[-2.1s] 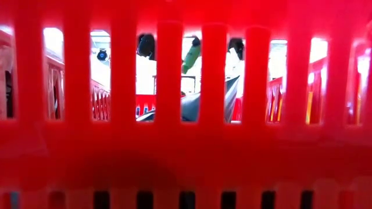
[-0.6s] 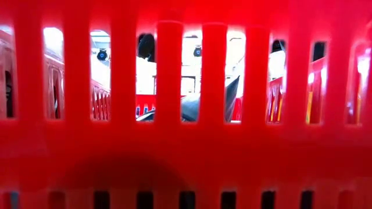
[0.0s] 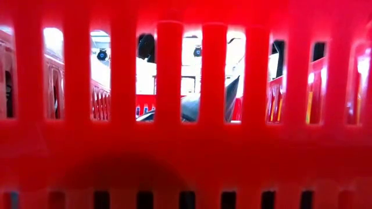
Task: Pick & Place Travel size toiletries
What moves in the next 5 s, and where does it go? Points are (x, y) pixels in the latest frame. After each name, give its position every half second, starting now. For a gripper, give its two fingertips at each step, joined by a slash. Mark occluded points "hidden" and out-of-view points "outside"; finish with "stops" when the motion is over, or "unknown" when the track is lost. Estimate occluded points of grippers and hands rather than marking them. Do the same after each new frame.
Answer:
left gripper: (143, 56)/(152, 59) (142, 58)/(152, 62) (132, 68)/(154, 73) (121, 78)/(148, 83) (109, 87)/(137, 91) (101, 97)/(126, 100) (97, 102)/(119, 104) (96, 104)/(115, 105) (97, 105)/(113, 106) (97, 105)/(110, 107) (98, 106)/(109, 107)
right gripper: (286, 78)/(302, 80) (284, 77)/(305, 78) (245, 52)/(252, 59) (229, 44)/(235, 50) (229, 47)/(242, 49) (229, 49)/(244, 50) (229, 53)/(242, 55) stops

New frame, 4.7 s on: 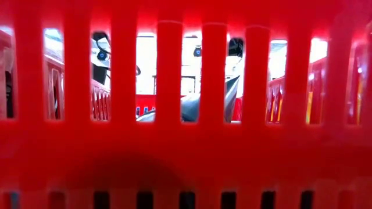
white cotton swab pack: hidden hidden hidden hidden hidden hidden hidden (58, 45) (56, 48) (53, 51) (45, 53)
left gripper: (98, 106)/(109, 107) (98, 106)/(109, 107) (96, 99)/(108, 100) (88, 78)/(99, 78) (78, 53)/(88, 53) (71, 34)/(80, 34) (69, 23)/(78, 23) (69, 35)/(78, 35) (68, 40)/(78, 40) (68, 42)/(78, 42) (65, 43)/(81, 43)

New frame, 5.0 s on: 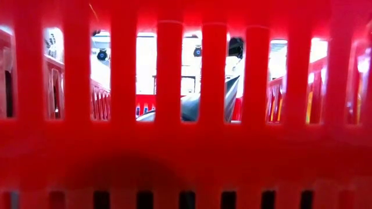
left gripper: (65, 43)/(81, 43) (65, 42)/(83, 43) (72, 47)/(94, 50) (80, 52)/(105, 57) (90, 54)/(113, 56) (116, 59)/(131, 58) (121, 61)/(139, 61) (122, 65)/(142, 65) (111, 74)/(134, 78) (110, 81)/(140, 90) (111, 87)/(140, 93)
right gripper: (228, 56)/(241, 58) (228, 56)/(241, 58) (228, 56)/(243, 57) (229, 58)/(246, 57) (234, 62)/(256, 62) (233, 59)/(255, 61) (234, 61)/(255, 62) (234, 60)/(255, 62) (231, 57)/(253, 58) stops

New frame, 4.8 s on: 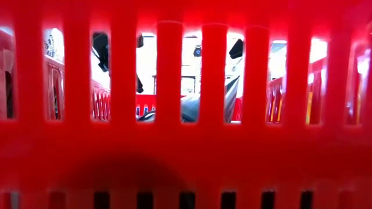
left gripper: (112, 84)/(141, 92) (111, 90)/(138, 96) (110, 97)/(134, 101) (110, 101)/(131, 103) (112, 102)/(129, 103) (114, 96)/(134, 98) (116, 90)/(140, 92) (114, 94)/(140, 96) (112, 100)/(135, 101) (113, 104)/(133, 105) (119, 102)/(139, 102)
right gripper: (231, 57)/(253, 58) (231, 57)/(253, 58) (230, 56)/(252, 57) (228, 55)/(250, 56) (228, 55)/(250, 56) (226, 51)/(249, 52) (225, 47)/(247, 47) stops

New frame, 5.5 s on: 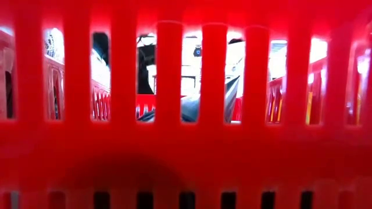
left gripper: (129, 93)/(153, 94) (142, 52)/(145, 52) (148, 46)/(152, 46) (149, 49)/(153, 50) (150, 51)/(154, 52) (150, 52)/(154, 52) (149, 51)/(154, 51) (145, 48)/(155, 48) (142, 45)/(157, 44) (140, 46)/(157, 46) (140, 49)/(157, 51)
right gripper: (224, 44)/(246, 43) (223, 33)/(246, 33) (221, 34)/(242, 38) (220, 33)/(241, 36) (220, 33)/(241, 35) (220, 33)/(241, 35) (229, 31)/(249, 33) (252, 28)/(271, 30) (276, 26)/(293, 26) (294, 28)/(312, 29) (308, 34)/(328, 37)

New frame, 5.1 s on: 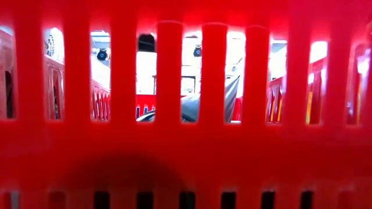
left gripper: (139, 50)/(157, 52) (139, 50)/(157, 52) (139, 50)/(157, 52) (139, 50)/(157, 52) (139, 50)/(157, 52) (139, 51)/(157, 53) (127, 61)/(151, 62) (113, 75)/(138, 79) (114, 87)/(136, 92) (122, 99)/(145, 101) (127, 106)/(150, 107)
right gripper: (311, 35)/(331, 38) (315, 37)/(335, 40) (320, 39)/(338, 42) (316, 38)/(334, 40) (300, 32)/(320, 33) (267, 32)/(288, 32) (227, 48)/(246, 51) (226, 52)/(241, 57) (226, 50)/(242, 56) (226, 44)/(244, 52) (226, 42)/(245, 50)

